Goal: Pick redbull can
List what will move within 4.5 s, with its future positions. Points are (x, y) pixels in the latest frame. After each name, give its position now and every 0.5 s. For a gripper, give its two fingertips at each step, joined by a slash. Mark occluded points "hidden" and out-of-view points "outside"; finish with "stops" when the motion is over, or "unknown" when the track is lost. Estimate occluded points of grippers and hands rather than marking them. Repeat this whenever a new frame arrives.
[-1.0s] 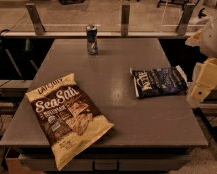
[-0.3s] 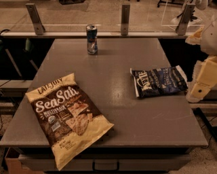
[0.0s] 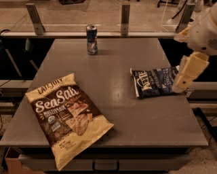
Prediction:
blue and silver Red Bull can: (92, 39) (92, 39) (92, 39) (92, 39) (92, 39) (92, 39) (92, 39) (94, 39) (99, 36) (101, 32)
robot gripper with yellow fingers: (176, 90)/(175, 38) (143, 75)/(146, 34) (125, 66)/(132, 31) (115, 61)/(124, 28) (104, 55)/(116, 25) (94, 50)/(107, 25) (85, 45)/(99, 27) (84, 38)/(95, 28) (91, 35)/(97, 28) (92, 30)/(98, 23)

